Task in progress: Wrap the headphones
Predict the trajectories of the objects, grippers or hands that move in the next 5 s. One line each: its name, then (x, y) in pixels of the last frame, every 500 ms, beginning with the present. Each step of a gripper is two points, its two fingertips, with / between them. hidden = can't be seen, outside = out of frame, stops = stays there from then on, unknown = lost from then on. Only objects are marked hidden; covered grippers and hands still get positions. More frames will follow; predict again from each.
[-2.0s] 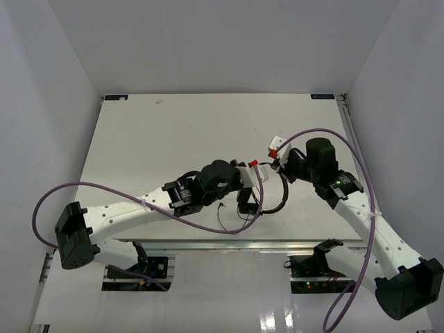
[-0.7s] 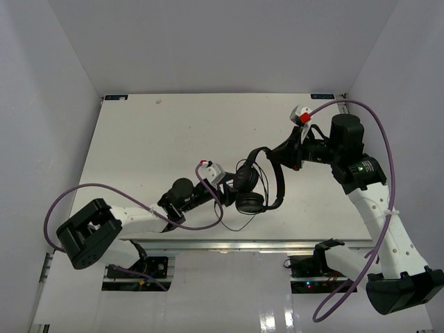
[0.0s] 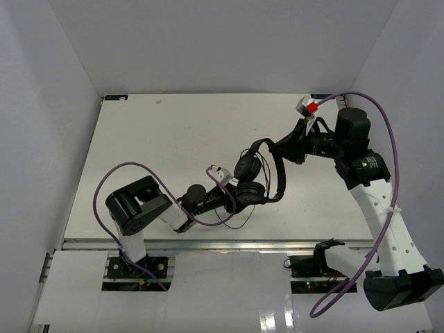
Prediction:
black wired headphones: (259, 174) (262, 167) (262, 168) (262, 167) (263, 159) (267, 148) (273, 154) (278, 165) (280, 185) (272, 195) (270, 198)
robot's left gripper: (248, 192)/(254, 201) (251, 204)/(257, 212) (262, 197)/(268, 207) (269, 200)/(269, 201) (264, 223)/(264, 223) (267, 241)/(267, 241) (265, 246)/(265, 246) (253, 225)/(253, 225) (254, 186)/(254, 186) (249, 165)/(249, 165) (251, 178)/(251, 178)
robot's right gripper: (269, 148)/(269, 147) (272, 144)/(273, 144) (272, 144)/(273, 144) (273, 144)/(273, 143) (279, 138)/(279, 137) (293, 134)/(293, 134) (301, 143)/(301, 142) (301, 147)/(302, 147) (294, 162)/(294, 162) (285, 172)/(285, 172) (281, 176)/(281, 176)

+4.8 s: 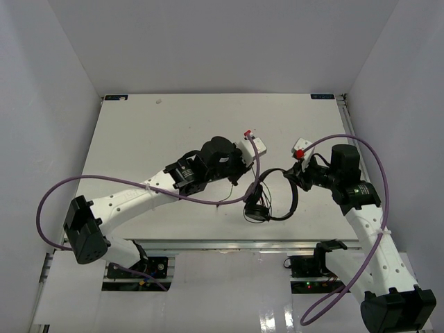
black wired headphones: (270, 196) (269, 200) (267, 191) (265, 187) (264, 186) (264, 185) (264, 185) (264, 176) (265, 163) (264, 178) (261, 187)
robot's left gripper: (250, 166)/(250, 166) (242, 180)/(244, 182) (241, 191)/(246, 200) (243, 201)/(249, 212) (250, 194)/(257, 204) (233, 197)/(245, 214) (256, 196)/(256, 196) (251, 208)/(251, 208) (260, 228)/(260, 228) (260, 222)/(260, 222) (244, 200)/(244, 200)
robot's right gripper: (283, 174)/(283, 173) (278, 176)/(278, 175) (275, 167)/(275, 167) (274, 162)/(274, 162) (273, 162)/(274, 162) (273, 162)/(273, 162) (273, 162)/(273, 162) (277, 156)/(277, 156) (290, 144)/(291, 144) (292, 161)/(292, 160) (280, 174)/(281, 174)

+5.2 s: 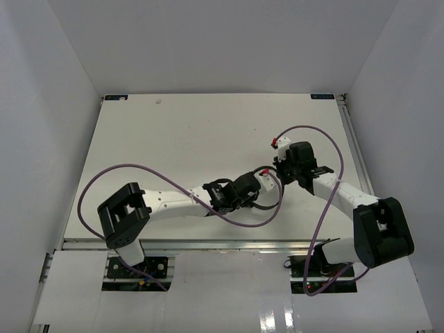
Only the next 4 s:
black wired headphones: (259, 189) (252, 185) (250, 184) (248, 184) (244, 183) stops
robot's left gripper: (241, 190)/(241, 190) (241, 173)/(244, 179) (237, 163)/(242, 173) (233, 160)/(239, 173) (228, 162)/(237, 177) (223, 164)/(236, 182) (219, 163)/(236, 181) (196, 180)/(217, 194) (186, 189)/(205, 203)
robot's right gripper: (277, 175)/(277, 175) (269, 172)/(270, 172) (266, 172)/(266, 172) (263, 171)/(263, 171) (258, 169)/(258, 169) (256, 169)/(258, 168) (250, 168)/(259, 163) (260, 157)/(276, 146) (291, 173)/(312, 163)

